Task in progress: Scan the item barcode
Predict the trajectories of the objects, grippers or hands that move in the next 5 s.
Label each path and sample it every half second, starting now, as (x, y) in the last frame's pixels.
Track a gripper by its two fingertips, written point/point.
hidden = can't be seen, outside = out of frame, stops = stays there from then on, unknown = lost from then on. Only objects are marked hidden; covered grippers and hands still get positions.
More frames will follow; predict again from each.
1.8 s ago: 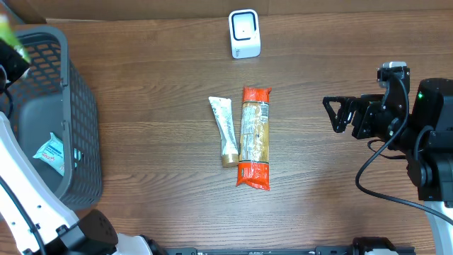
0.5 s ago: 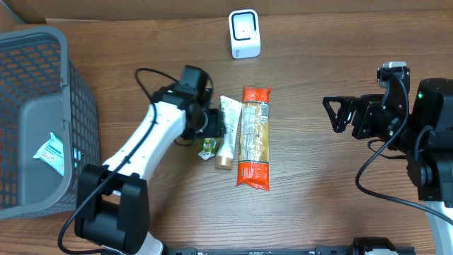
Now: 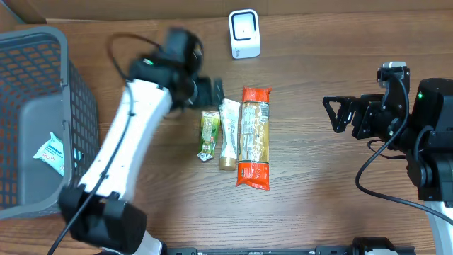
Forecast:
teal packet: (54, 154) (54, 154) (54, 154) (56, 155) (57, 156) (52, 152) (37, 142) (15, 87) (116, 46) (176, 92) (187, 119)
robot's left gripper: (181, 99)/(218, 93) (53, 80)/(90, 49) (0, 131)/(20, 89) (36, 149)/(53, 115) (55, 172)/(71, 142) (58, 172)/(65, 158) (58, 169)/(63, 161) (3, 97)/(8, 88) (108, 40)/(117, 37) (173, 102)/(180, 101) (173, 132)/(198, 127)

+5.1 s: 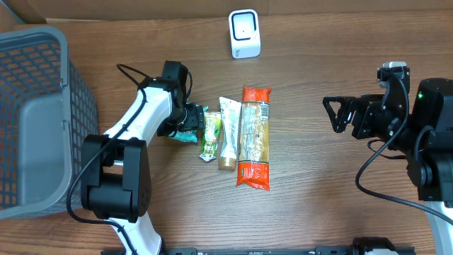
robot's left gripper: (171, 132)/(199, 127) (161, 96)/(194, 89) (157, 79)/(196, 71) (159, 80)/(197, 72) (159, 86)/(197, 78) (134, 115)/(181, 111) (135, 158)/(178, 154) stops
robot's right gripper: (324, 104)/(360, 100) (324, 104)/(360, 100) (324, 104)/(360, 100) (324, 104)/(360, 100) (324, 104)/(359, 100) (320, 102)/(355, 100) (315, 104)/(348, 104) (315, 104)/(348, 104) (315, 103)/(347, 104) (314, 103)/(347, 104) (303, 108)/(331, 111)

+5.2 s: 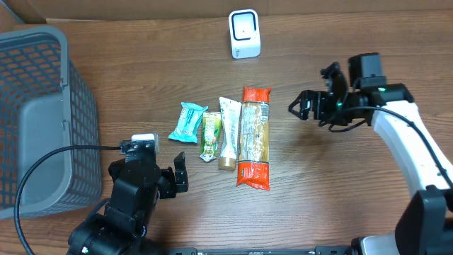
spaghetti pack with orange ends: (255, 138) (255, 138) (255, 138) (255, 138) (255, 138) (255, 138) (254, 138) (252, 136) (263, 137) (274, 139) (276, 140)
robot's right gripper: (290, 113)/(318, 116) (261, 126)/(286, 128) (241, 129)/(262, 131) (234, 146)/(239, 146) (240, 146)/(247, 148) (257, 131)/(281, 136) (251, 135)/(270, 141) (258, 136)/(259, 136) (308, 131)/(309, 131) (286, 144)/(291, 142) (250, 163)/(274, 151)

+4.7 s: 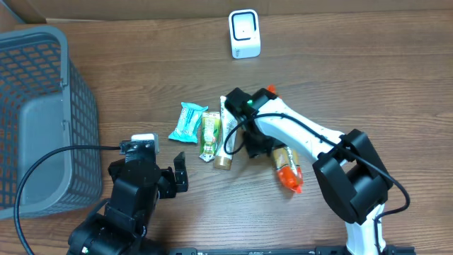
spaghetti pack with orange ends: (279, 140) (275, 141) (275, 141) (275, 140) (267, 134) (270, 98) (278, 75) (273, 65) (257, 46) (265, 25) (265, 28)
robot's right gripper: (259, 157)/(279, 148) (254, 142)/(285, 128) (264, 149)/(293, 136) (275, 153)/(289, 147) (261, 148)/(264, 146) (271, 104)/(272, 105) (272, 88)/(273, 87) (270, 84)/(272, 83) (263, 45)/(266, 43) (269, 31)/(272, 28) (278, 28)/(279, 25)

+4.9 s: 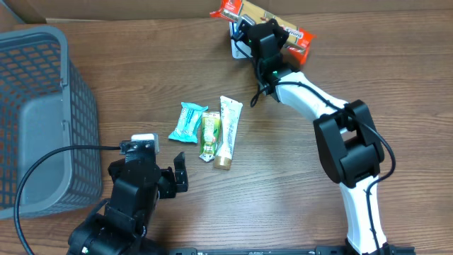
spaghetti pack with orange ends: (264, 28) (268, 29) (271, 30) (270, 38) (309, 52) (382, 87) (389, 94) stops
robot's right gripper: (274, 27)/(275, 24) (281, 28)/(283, 24) (280, 28)/(281, 25) (280, 40)/(282, 37) (302, 54)/(306, 52) (387, 94)/(390, 97) (394, 89)/(397, 102) (370, 72)/(386, 99) (263, 94)/(293, 99) (230, 128)/(248, 127) (234, 129)/(237, 129)

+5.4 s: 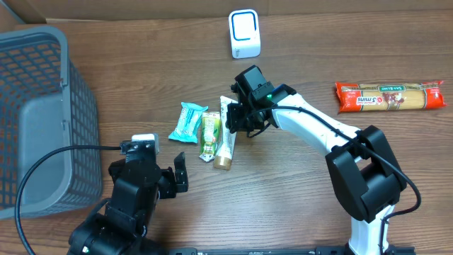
white tube with gold cap: (227, 132) (224, 132) (224, 132) (224, 133) (230, 132) (244, 124) (251, 114) (258, 103) (257, 103) (270, 118) (285, 117)
robot's right gripper: (229, 128)/(232, 128) (227, 131)/(230, 131) (228, 123)/(248, 125) (213, 147)/(243, 147) (226, 148)/(246, 150) (249, 138)/(276, 121) (263, 108)/(291, 89) (236, 77)/(256, 79) (236, 87)/(250, 97) (241, 116)/(258, 122) (261, 100)/(284, 97)

